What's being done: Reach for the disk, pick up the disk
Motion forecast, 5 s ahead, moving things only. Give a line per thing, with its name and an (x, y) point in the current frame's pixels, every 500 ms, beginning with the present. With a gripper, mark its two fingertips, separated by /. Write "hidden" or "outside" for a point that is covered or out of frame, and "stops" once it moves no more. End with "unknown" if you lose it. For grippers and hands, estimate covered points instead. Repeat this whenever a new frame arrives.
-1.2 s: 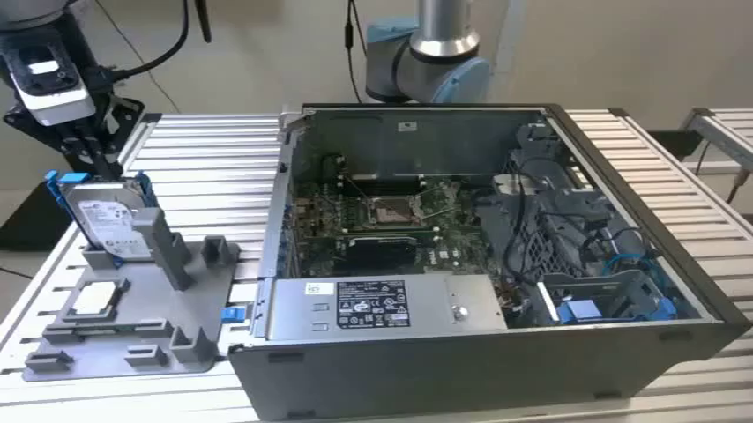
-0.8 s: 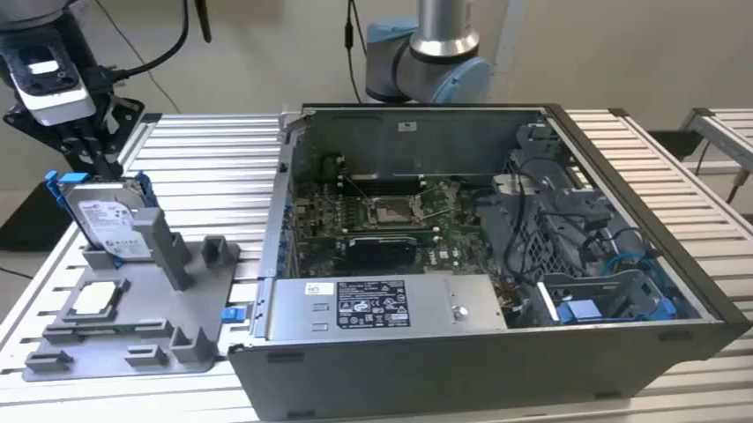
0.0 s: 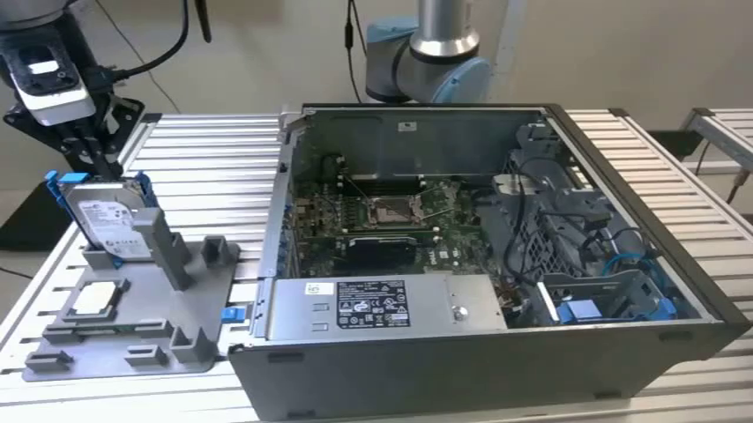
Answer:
gripper: (117, 178)/(117, 178) (119, 175)/(119, 175) (122, 168)/(122, 168) (116, 166)/(116, 166) (101, 167)/(101, 167) (86, 168)/(86, 168) (78, 168)/(78, 168) (73, 170)/(73, 170) stops

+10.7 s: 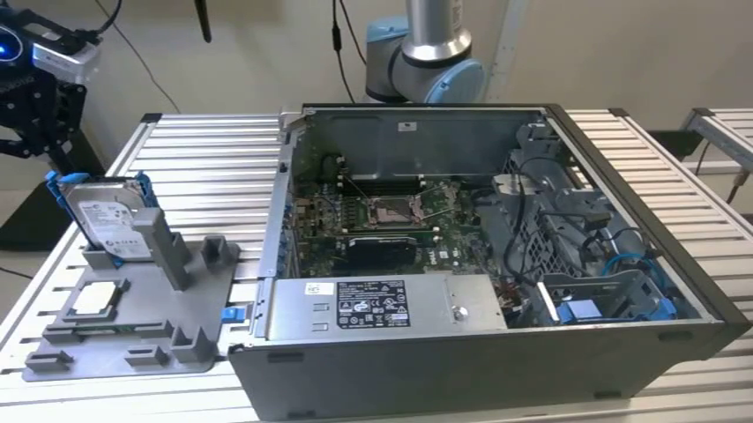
gripper: (69, 175)/(69, 175) (69, 175)/(69, 175) (69, 175)/(69, 175) (69, 176)/(69, 176) (68, 176)/(68, 176) (68, 176)/(68, 176) (68, 176)/(68, 176) (80, 147)/(43, 192) (81, 147)/(44, 192) (83, 150)/(49, 195) (87, 154)/(56, 199)

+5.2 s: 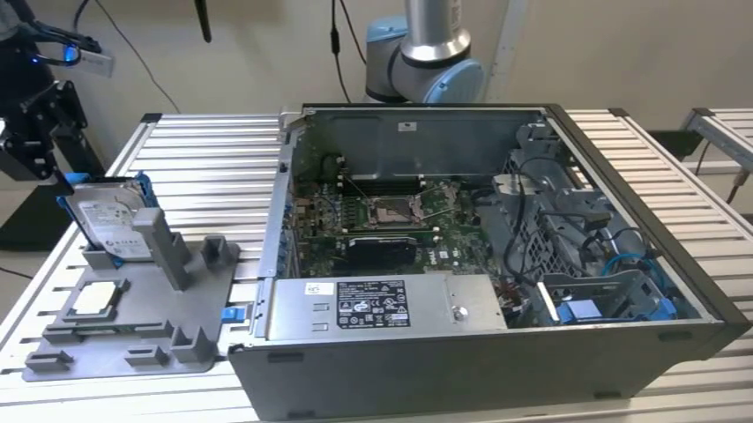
gripper: (89, 156)/(59, 201) (93, 161)/(64, 206) (96, 166)/(69, 211) (99, 172)/(73, 216) (103, 177)/(77, 222) (106, 182)/(81, 227) (109, 186)/(84, 231) (110, 188)/(87, 233) stops

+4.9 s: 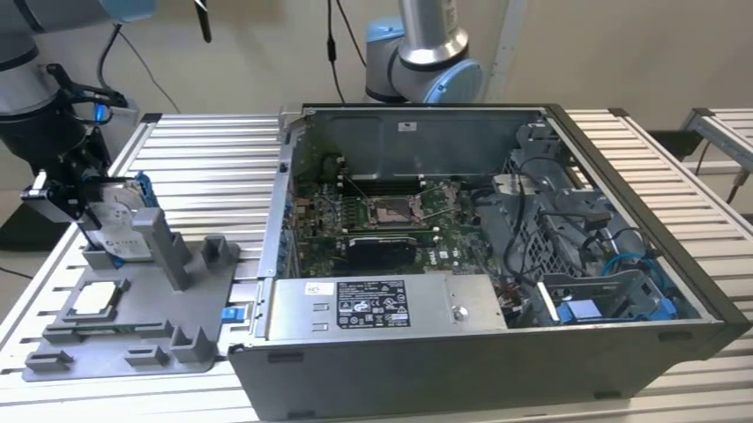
gripper: (112, 190)/(89, 235) (113, 190)/(90, 236) (107, 218)/(107, 218) stops

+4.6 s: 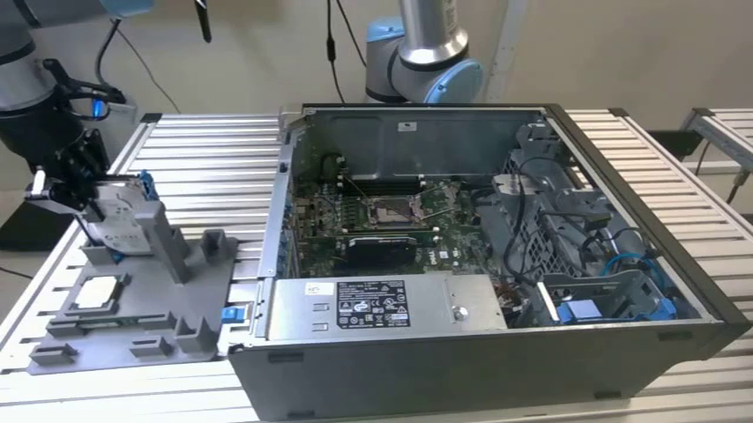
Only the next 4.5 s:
hard disk in blue caddy: (114, 215) (111, 211) (108, 206) (105, 202) (102, 198) (99, 192) (94, 185) (88, 174) (82, 162) (78, 153)
gripper: (104, 215)/(104, 215) (102, 214)/(102, 214) (98, 210)/(98, 210) (93, 206)/(93, 206) (88, 198)/(88, 198) (84, 192)/(84, 192) (79, 185)/(79, 185) (71, 173)/(71, 173) (62, 161)/(62, 161) (55, 150)/(55, 150)

